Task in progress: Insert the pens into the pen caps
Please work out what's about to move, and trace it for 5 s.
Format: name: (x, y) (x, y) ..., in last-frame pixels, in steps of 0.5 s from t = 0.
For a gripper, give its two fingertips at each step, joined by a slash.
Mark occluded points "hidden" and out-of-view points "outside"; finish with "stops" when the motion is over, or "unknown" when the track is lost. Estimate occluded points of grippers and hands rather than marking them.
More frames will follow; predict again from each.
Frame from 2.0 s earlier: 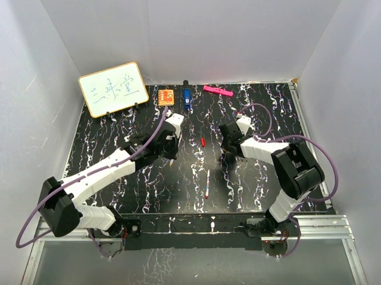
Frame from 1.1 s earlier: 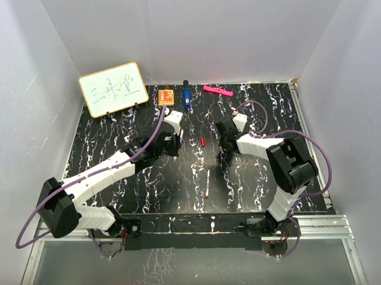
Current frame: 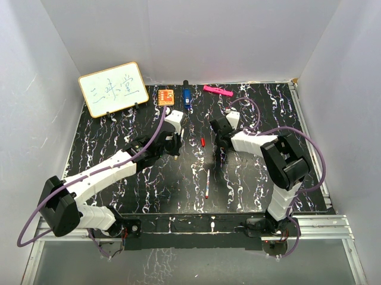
white pen with yellow end: (179, 144) (179, 144) (181, 145) (186, 150) (198, 149) (205, 150) (209, 147) (210, 146) stops
robot's left gripper: (180, 143)/(180, 143) (180, 143)/(180, 143) (180, 143)/(180, 143) (185, 149)/(185, 149) (199, 149)/(199, 150) (207, 150)/(207, 150) (210, 148)/(210, 148) stops
robot's right gripper: (220, 143)/(224, 144) (220, 143)/(223, 144) (221, 143)/(221, 143) (219, 133)/(219, 133) (217, 121)/(217, 121) (211, 116)/(212, 116) (210, 118)/(210, 118) stops

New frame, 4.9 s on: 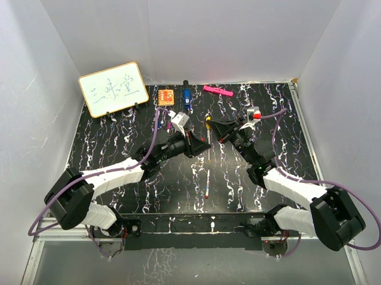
white pen with yellow end: (209, 144) (208, 144) (206, 143) (204, 140) (201, 137) (196, 137) (192, 139) (188, 138) (185, 136) stops
yellow pen cap: (208, 122) (207, 123) (205, 127) (202, 125) (199, 122) (195, 122) (191, 124) (189, 123) (188, 123) (188, 125) (187, 126)
robot's left gripper: (210, 145)/(210, 145) (209, 144)/(209, 144) (207, 142)/(207, 142) (204, 138)/(204, 139) (200, 135)/(200, 135) (197, 133)/(197, 133) (193, 135)/(193, 135) (188, 140)/(188, 140) (185, 136)/(185, 136) stops
robot's right gripper: (209, 119)/(209, 119) (208, 121)/(208, 120) (205, 125)/(205, 125) (202, 123)/(202, 123) (199, 121)/(199, 121) (195, 121)/(195, 121) (192, 124)/(195, 123) (209, 104)/(217, 103) (213, 112)/(222, 111) (212, 115)/(220, 115) (210, 117)/(218, 116)

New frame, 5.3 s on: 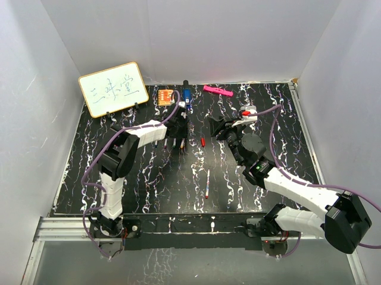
white pen with red end: (207, 184) (207, 184) (207, 184) (207, 184) (207, 184) (205, 183) (198, 181) (195, 179) (191, 178) (177, 168) (176, 158)
robot's left gripper: (182, 135)/(186, 135) (180, 132)/(187, 132) (197, 157)/(204, 160) (197, 178)/(205, 184) (201, 178)/(210, 184) (203, 181)/(205, 182) (196, 180)/(198, 181) (193, 180)/(195, 181) (193, 180)/(193, 180) (178, 166)/(178, 166) (176, 158)/(176, 158)
robot's right gripper: (210, 117)/(218, 116) (215, 116)/(223, 116) (227, 111)/(245, 116) (237, 111)/(254, 118) (236, 111)/(253, 118) (236, 112)/(252, 119) (234, 113)/(251, 119) (234, 113)/(250, 119) (234, 113)/(250, 120) (230, 112)/(245, 118) (214, 131)/(226, 132)

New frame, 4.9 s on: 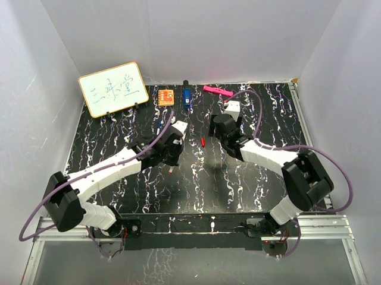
white pen with red end: (176, 159) (176, 156) (177, 156) (179, 155) (179, 155) (181, 154) (189, 154) (200, 151) (203, 149) (204, 147) (204, 146)
red pen cap: (202, 142) (202, 142) hidden hidden hidden hidden (205, 122) stops
robot's left gripper: (177, 158)/(177, 158) (178, 155)/(178, 155) (179, 156)/(179, 156) (180, 154)/(180, 154) (180, 154)/(180, 154) (181, 153)/(181, 153) (189, 154)/(189, 154) (201, 151)/(201, 151) (204, 148)/(204, 148) stops
robot's right gripper: (214, 126)/(228, 127) (206, 135)/(217, 135) (198, 141)/(208, 139) (200, 141)/(206, 141) (202, 141)/(204, 141) (202, 141)/(203, 141) (206, 122)/(206, 122) (209, 121)/(209, 121) stops

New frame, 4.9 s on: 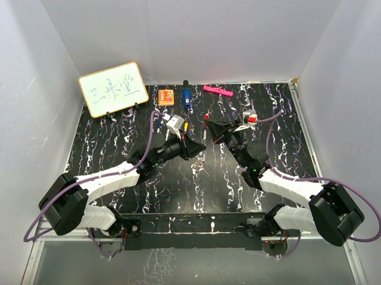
white pen with red end: (204, 146) (204, 146) (204, 146) (204, 145) (204, 143) (203, 141) (201, 140) (200, 140) stops
red pen cap: (206, 121) (206, 121) (205, 121) (204, 123) (203, 125) (201, 125) (199, 124) (197, 124) stops
robot's left gripper: (205, 146)/(205, 146) (205, 146)/(205, 146) (205, 146)/(205, 146) (204, 145)/(204, 145) (204, 143)/(204, 143) (203, 138)/(203, 138) (202, 137)/(202, 137) (199, 137)/(199, 137) stops
robot's right gripper: (207, 119)/(207, 119) (206, 119)/(207, 119) (206, 121)/(207, 121) (205, 122)/(205, 122) (203, 125)/(204, 125) (202, 124)/(202, 124) (198, 123)/(199, 123) (197, 124)/(198, 124) (198, 127)/(198, 127) stops

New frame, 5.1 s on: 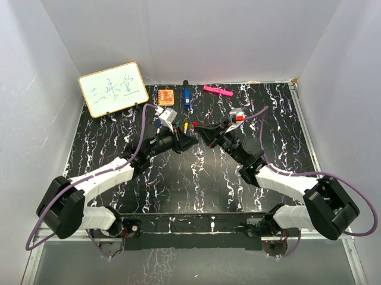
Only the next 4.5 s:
white pen with red end: (197, 141) (194, 134) (183, 142) (187, 141) (191, 139) stops
red pen cap: (195, 126) (192, 119) (183, 128) (189, 127) (195, 126) (196, 128) stops
robot's left gripper: (196, 138)/(196, 138) (193, 133)/(193, 133) (184, 141)/(184, 141) (192, 135)/(192, 135) (193, 137)/(193, 137) (191, 139)/(195, 139) (191, 134)/(196, 134) (146, 119)/(164, 115) (111, 124)/(130, 116) (106, 131)/(126, 122)
robot's right gripper: (195, 128)/(196, 128) (193, 127)/(196, 125) (203, 110)/(210, 108) (209, 112)/(216, 111) (209, 114)/(216, 113) (209, 114)/(216, 113) (210, 114)/(218, 113) (248, 106)/(262, 111) (279, 105)/(294, 117) (279, 108)/(294, 121)

